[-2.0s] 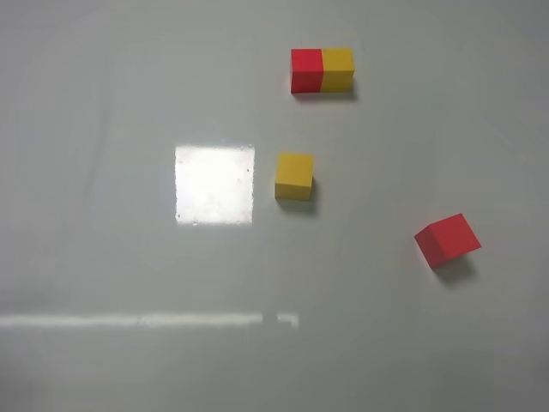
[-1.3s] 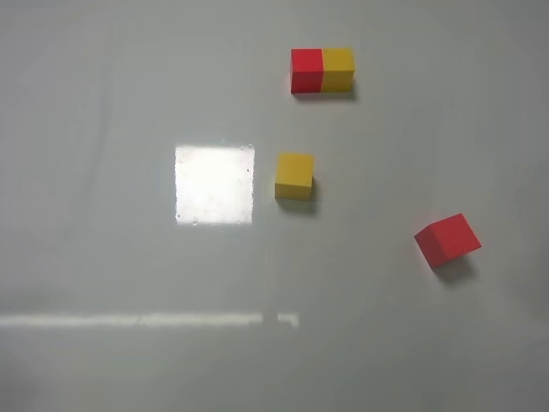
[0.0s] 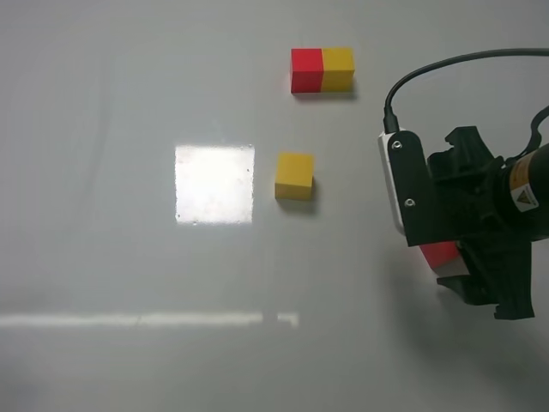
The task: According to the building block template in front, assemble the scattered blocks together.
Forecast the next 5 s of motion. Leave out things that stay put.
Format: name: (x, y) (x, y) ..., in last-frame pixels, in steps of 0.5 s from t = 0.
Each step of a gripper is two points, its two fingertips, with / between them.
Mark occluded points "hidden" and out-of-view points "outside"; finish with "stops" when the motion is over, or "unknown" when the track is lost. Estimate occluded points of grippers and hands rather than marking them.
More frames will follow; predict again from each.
red cube: (448, 241) (448, 241) (448, 244) (444, 195) (348, 156) (248, 118) (234, 152) (240, 170) (256, 173) stops
black robot gripper: (438, 282)/(426, 188) (438, 286)/(425, 201) (434, 272)/(428, 225) (420, 220)/(426, 174) (333, 174)/(342, 136) (243, 127)/(255, 99) (229, 166)/(238, 137) (234, 185)/(242, 155) (248, 188)/(257, 158) (248, 190)/(258, 157) (250, 189)/(262, 152)

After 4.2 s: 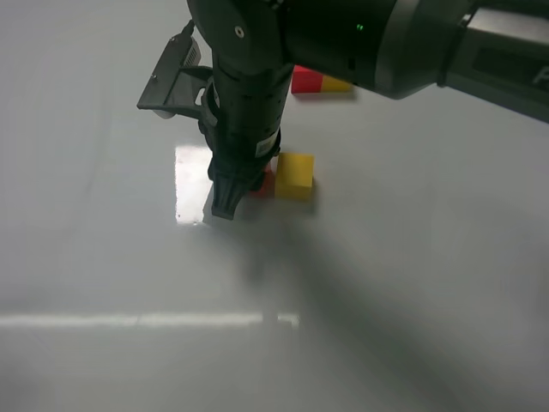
red cube: (257, 173) (257, 173) (258, 173) (259, 172) (260, 172) (260, 172) (260, 172) (260, 172) (266, 174) (272, 176) (280, 175)
yellow cube: (294, 176) (294, 176) (295, 177) (295, 178) (296, 179) (296, 180) (296, 180) (296, 180) (302, 182) (308, 183) (316, 181)
black robot gripper: (249, 189)/(257, 159) (248, 190)/(258, 156) (252, 189)/(264, 149) (255, 187)/(270, 143) (259, 185)/(275, 136) (264, 190)/(280, 141) (269, 194)/(286, 145) (274, 199)/(291, 149) (281, 199)/(295, 156) (288, 198)/(299, 163) (297, 198)/(304, 164)

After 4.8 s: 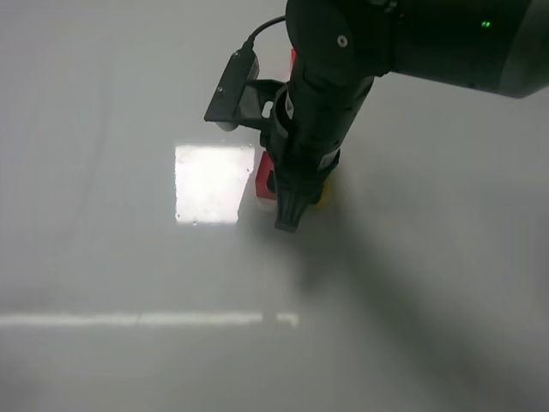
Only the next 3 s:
red cube: (276, 177) (285, 173) (294, 169) stops
yellow cube: (312, 184) (321, 177) (329, 171) stops
black robot gripper: (293, 198)/(301, 167) (304, 197)/(309, 161) (315, 195)/(316, 156) (322, 193)/(326, 144) (345, 179)/(352, 127) outside outside

